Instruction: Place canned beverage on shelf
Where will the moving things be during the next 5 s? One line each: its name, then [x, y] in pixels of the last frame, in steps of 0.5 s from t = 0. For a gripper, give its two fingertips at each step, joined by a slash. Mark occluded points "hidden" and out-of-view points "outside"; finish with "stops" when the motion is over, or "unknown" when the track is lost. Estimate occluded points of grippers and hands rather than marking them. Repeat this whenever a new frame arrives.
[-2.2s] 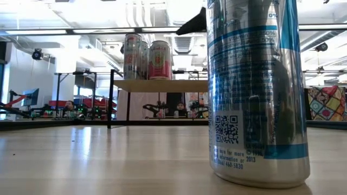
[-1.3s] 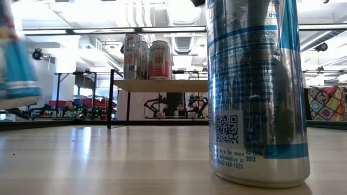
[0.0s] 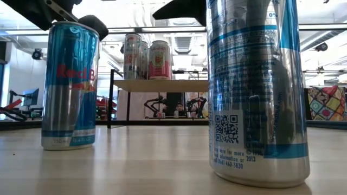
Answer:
blue and silver Red Bull can: [70, 86] [70, 86] [69, 86] [79, 79] [132, 48] [170, 44] [188, 52] [184, 66] stops
robot's left gripper: [93, 58]/[46, 29] [80, 37]/[48, 6] [75, 43]/[63, 17] [58, 47]/[46, 19] [60, 43]/[51, 17] [71, 44]/[70, 22] [69, 49]/[72, 26] [67, 53]/[73, 32] [67, 55]/[73, 39] [68, 55]/[74, 39] [73, 48]/[78, 32]
robot's right gripper: outside/[151, 18] outside/[101, 38] [58, 27]/[75, 60] [66, 43]/[73, 62] [110, 19]/[116, 38] [176, 2]/[180, 13] [181, 41]/[187, 47] [179, 52]/[184, 57] [179, 51]/[184, 57] [178, 44]/[185, 51] [193, 19]/[199, 28]

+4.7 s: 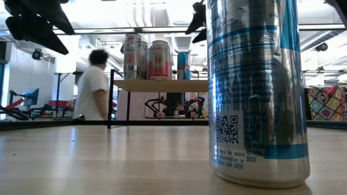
blue and silver Red Bull can: [256, 87] [256, 87] [256, 87] [256, 87] [256, 87] [256, 87] [256, 87] [233, 81] [189, 72] [155, 62] [139, 44]
robot's left gripper: [66, 53]/[71, 35] [76, 46]/[79, 30] [81, 38]/[80, 18] [95, 30]/[91, 10] [107, 22]/outside [107, 18]/outside [103, 18]/outside [104, 19]/outside [103, 12]/outside [110, 17]/outside [125, 41]/[133, 16]
robot's right gripper: [184, 33]/[190, 41] [194, 11]/[200, 21] [196, 10]/[203, 24] [198, 6]/[206, 24] outside/[197, 28] outside outside/[215, 38] outside/[195, 31] [161, 25]/[173, 47] [148, 32]/[165, 50] [134, 16]/[149, 38]

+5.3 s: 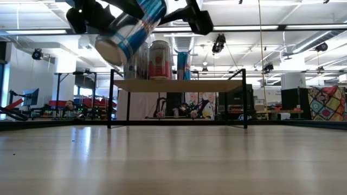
blue and silver Red Bull can: [133, 28] [139, 21] [149, 0] hidden hidden hidden hidden hidden [203, 16] [195, 35] [187, 54]
robot's left gripper: [132, 38]/[141, 17] [138, 32]/[145, 18] outside outside outside outside outside outside outside [143, 11]/outside [127, 22]/[130, 8]
robot's right gripper: [135, 2]/[149, 26] outside/[153, 16] outside outside outside outside outside outside outside/[198, 4] [189, 25]/[196, 35] [181, 45]/[188, 51]

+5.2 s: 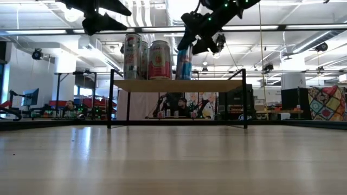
robot's left gripper: [126, 27]/[130, 14] [126, 30]/[130, 19] [124, 35]/[128, 23] [124, 35]/[127, 24] [129, 37]/[134, 28] [134, 52]/[140, 44] [135, 54]/[141, 46] [135, 55]/[141, 48] [138, 60]/[144, 52] stops
robot's right gripper: [178, 49]/[185, 54] [176, 52]/[183, 56] [176, 53]/[184, 57] [181, 42]/[192, 49] [208, 12]/[221, 22] outside/[254, 12] outside outside outside outside outside

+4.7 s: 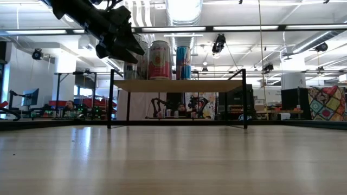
blue and silver Red Bull can: hidden hidden hidden hidden hidden hidden [260, 36] [225, 46] [191, 54] [188, 57] [183, 58]
robot's left gripper: [136, 61]/[142, 54] [136, 61]/[143, 54] [135, 63]/[141, 56] [135, 63]/[141, 56] [135, 63]/[141, 56] [135, 63]/[141, 56] [127, 55]/[133, 47] [115, 54]/[121, 47] [113, 57]/[118, 50] stops
robot's right gripper: outside outside outside outside outside outside [261, 10]/[264, 23] [205, 32]/[210, 39] [190, 37]/[195, 43] [186, 40]/[192, 46] [186, 44]/[193, 50]

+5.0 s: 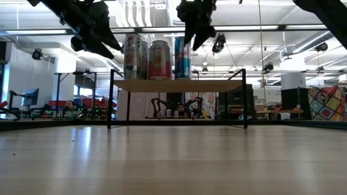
robot's left gripper: [113, 57]/[119, 50] [112, 57]/[119, 50] [102, 77]/[109, 69] [106, 73]/[111, 66] [107, 69]/[112, 60] [106, 68]/[111, 59] [106, 68]/[110, 60] [111, 39]/[112, 30] [103, 8]/[102, 6] [95, 7]/[95, 7] [84, 24]/[84, 24]
robot's right gripper: [186, 44]/[193, 50] [187, 39]/[196, 44] [193, 32]/[203, 35] [174, 51]/[186, 59] [168, 65]/[181, 69] [176, 64]/[189, 67] [186, 68]/[200, 70] [178, 48]/[187, 53] outside outside [252, 12]/[252, 12]

